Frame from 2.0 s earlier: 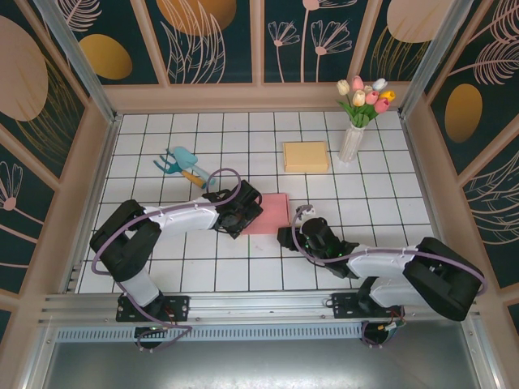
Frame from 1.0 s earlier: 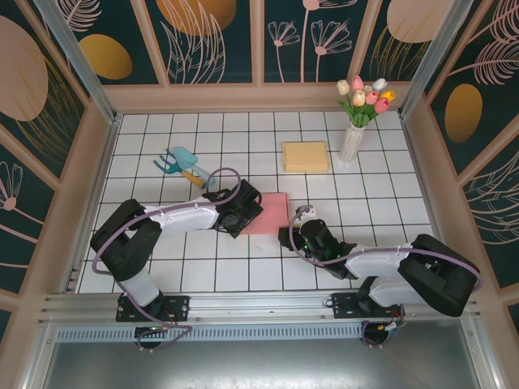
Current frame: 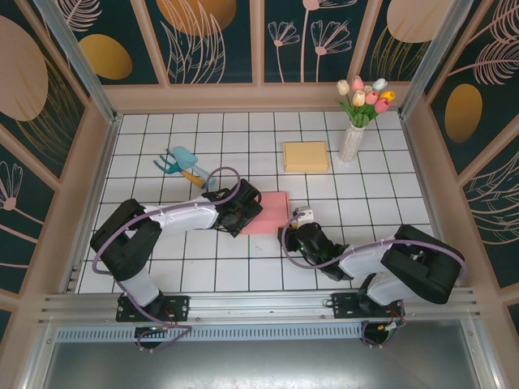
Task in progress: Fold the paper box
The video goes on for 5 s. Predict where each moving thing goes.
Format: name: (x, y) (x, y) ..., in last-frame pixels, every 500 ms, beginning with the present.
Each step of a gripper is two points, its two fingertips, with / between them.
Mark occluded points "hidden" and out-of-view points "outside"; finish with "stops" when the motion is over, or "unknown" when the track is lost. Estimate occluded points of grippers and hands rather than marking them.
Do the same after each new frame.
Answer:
pink paper box: (264, 213) (264, 212) (264, 210) (264, 210) (262, 208) (260, 205) (257, 206) (254, 210) (252, 211) (255, 212) (258, 214)
robot's left gripper: (239, 227)/(254, 212) (239, 226)/(254, 211) (240, 225)/(254, 210) (240, 225)/(254, 210) (240, 224)/(254, 209) (240, 223)/(254, 209) (224, 225)/(241, 212) (227, 178)/(252, 173) (243, 184)/(265, 184) (253, 187)/(274, 187) (230, 192)/(254, 188)
robot's right gripper: (281, 227)/(290, 226) (282, 227)/(291, 225) (279, 224)/(290, 222) (278, 224)/(293, 222) (278, 228)/(289, 227) (264, 223)/(274, 220) (278, 207)/(288, 206) (291, 210)/(291, 211) (282, 210)/(282, 210) (281, 205)/(282, 205) (288, 214)/(289, 214)

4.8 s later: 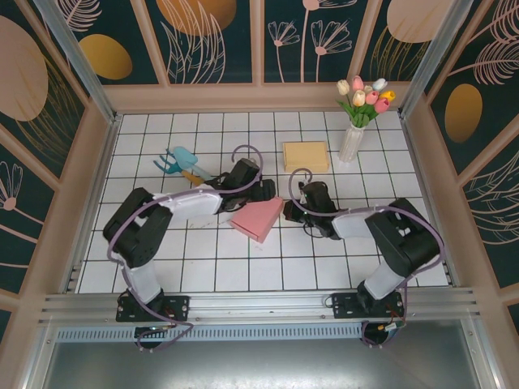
pink paper box: (258, 214) (259, 214) (259, 214) (256, 211) (254, 211) (254, 209) (255, 206) (252, 180) (252, 162) stops
robot's left gripper: (247, 190)/(269, 188) (223, 212)/(245, 209) (231, 215)/(252, 212) (230, 215)/(251, 210) (204, 208)/(226, 195) (220, 230)/(237, 215) (235, 219)/(251, 206) (228, 179)/(246, 168) (228, 157)/(246, 147) (220, 157)/(240, 146) (169, 162)/(197, 151)
robot's right gripper: (285, 208)/(286, 208) (282, 235)/(282, 235) (270, 239)/(270, 239) (259, 234)/(259, 234) (270, 208)/(290, 205) (262, 192)/(278, 186) (260, 196)/(273, 191) (262, 182)/(275, 178) (260, 164)/(274, 162) (264, 158)/(280, 156) (300, 164)/(329, 159)

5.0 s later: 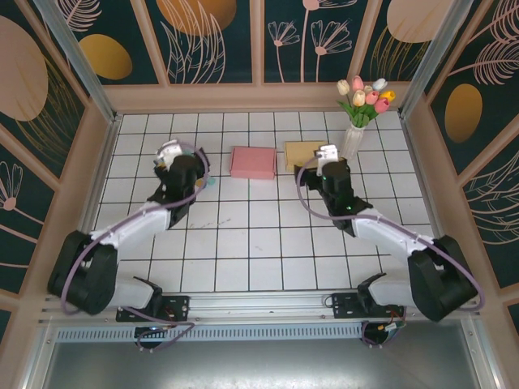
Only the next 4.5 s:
robot's left gripper: (168, 163)/(195, 152) (146, 176)/(176, 166) (144, 179)/(175, 171) (134, 190)/(165, 181) (132, 193)/(162, 185) (131, 189)/(160, 181) (132, 180)/(161, 172) stops
robot's right gripper: (301, 164)/(330, 159) (355, 179)/(384, 185) (352, 179)/(378, 183) (349, 174)/(376, 178) stops

